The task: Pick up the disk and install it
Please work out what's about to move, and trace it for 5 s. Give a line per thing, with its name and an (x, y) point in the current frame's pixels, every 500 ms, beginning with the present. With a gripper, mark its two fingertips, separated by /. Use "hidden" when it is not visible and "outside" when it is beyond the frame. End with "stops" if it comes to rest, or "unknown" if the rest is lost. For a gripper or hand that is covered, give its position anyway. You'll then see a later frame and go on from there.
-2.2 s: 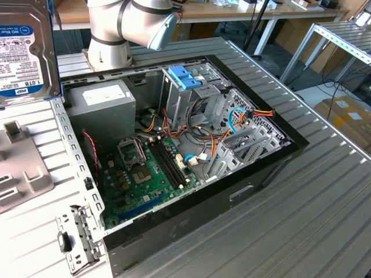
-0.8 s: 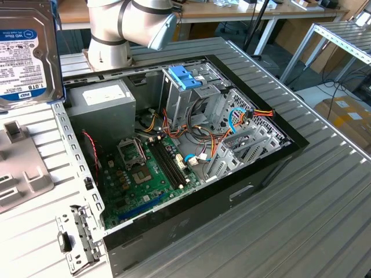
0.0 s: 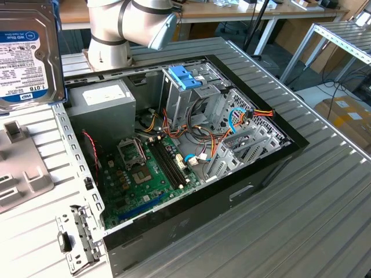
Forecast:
hard disk in blue caddy: (18, 56) (20, 57) (22, 59) (23, 60) (25, 61) (27, 63) (29, 64) (30, 65) (32, 66) stops
gripper: outside outside outside outside outside/(1, 52) outside/(3, 53) outside/(6, 54) (1, 42)/(8, 55) (3, 43)/(10, 56) (5, 43)/(12, 56) (6, 44)/(14, 57)

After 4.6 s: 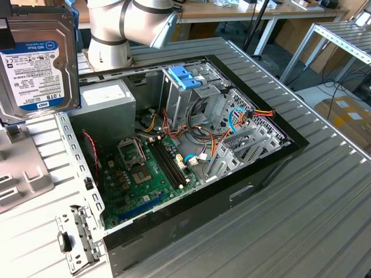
hard disk in blue caddy: (34, 66) (35, 67) (37, 67) (38, 68) (40, 69) (41, 70) (44, 71) (49, 74) (54, 77) (58, 80) (61, 82)
gripper: (5, 44)/(12, 57) (6, 44)/(14, 57) (8, 45)/(16, 58) (11, 46)/(18, 58) (12, 46)/(20, 59) (15, 47)/(23, 60) (16, 48)/(24, 61) (18, 49)/(26, 62) (31, 56)/(39, 69) (36, 59)/(45, 72) (38, 60)/(47, 74)

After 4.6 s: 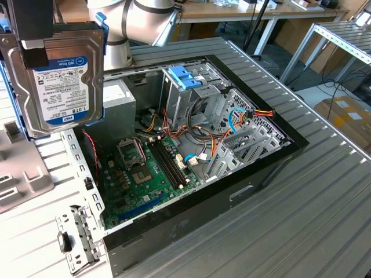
hard disk in blue caddy: (59, 81) (61, 82) (63, 84) (65, 85) (67, 87) (70, 88) (72, 90) (75, 92) (78, 93) (80, 94) (83, 96)
gripper: (36, 59)/(45, 73) (38, 60)/(47, 74) (40, 62)/(49, 76) (43, 64)/(52, 78) (45, 65)/(55, 80) (49, 68)/(58, 82) (50, 69)/(60, 83) (54, 71)/(64, 85) (57, 72)/(67, 87) (60, 74)/(70, 88) (62, 75)/(73, 90)

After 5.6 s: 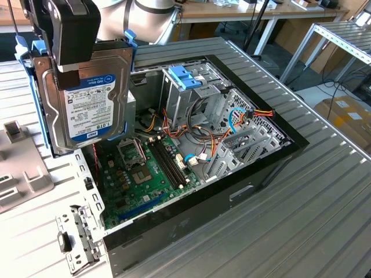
hard disk in blue caddy: (86, 97) (88, 98) (91, 100) (93, 101) (96, 102) (99, 103) (103, 104) (105, 105) (108, 106) (110, 107) (113, 107)
gripper: (66, 77)/(76, 91) (69, 78)/(80, 93) (72, 80)/(83, 94) (74, 81)/(85, 95) (77, 82)/(88, 97) (80, 83)/(91, 98) (84, 84)/(95, 99) (87, 85)/(99, 100) (90, 86)/(101, 101) (93, 87)/(105, 102) (96, 88)/(108, 103)

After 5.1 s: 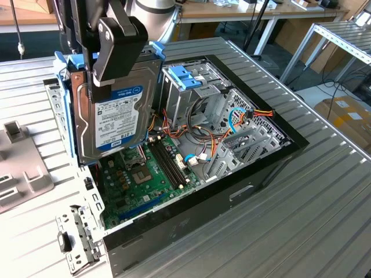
hard disk in blue caddy: (114, 108) (115, 108) (118, 109) (120, 110) (123, 111) (128, 112) (131, 112) (134, 112) (139, 112) (144, 112) (148, 112)
gripper: (97, 88)/(108, 103) (99, 89)/(111, 104) (102, 90)/(113, 105) (104, 91)/(116, 106) (108, 92)/(120, 107) (112, 93)/(125, 108) (116, 93)/(128, 108) (120, 93)/(132, 108) (125, 93)/(137, 108) (129, 93)/(142, 108) (134, 93)/(147, 108)

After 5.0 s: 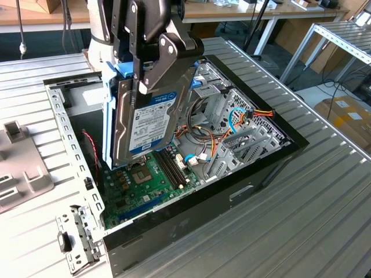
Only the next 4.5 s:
hard disk in blue caddy: (148, 112) (150, 111) (154, 111) (157, 111) (160, 110) (163, 110) (166, 109) (170, 108) (173, 108) (176, 107)
gripper: (134, 93)/(147, 108) (137, 93)/(150, 107) (141, 93)/(153, 107) (144, 93)/(157, 107) (147, 92)/(160, 107) (152, 92)/(165, 106) (156, 92)/(169, 106) (159, 91)/(172, 105) (162, 91)/(175, 104) (165, 90)/(179, 103)

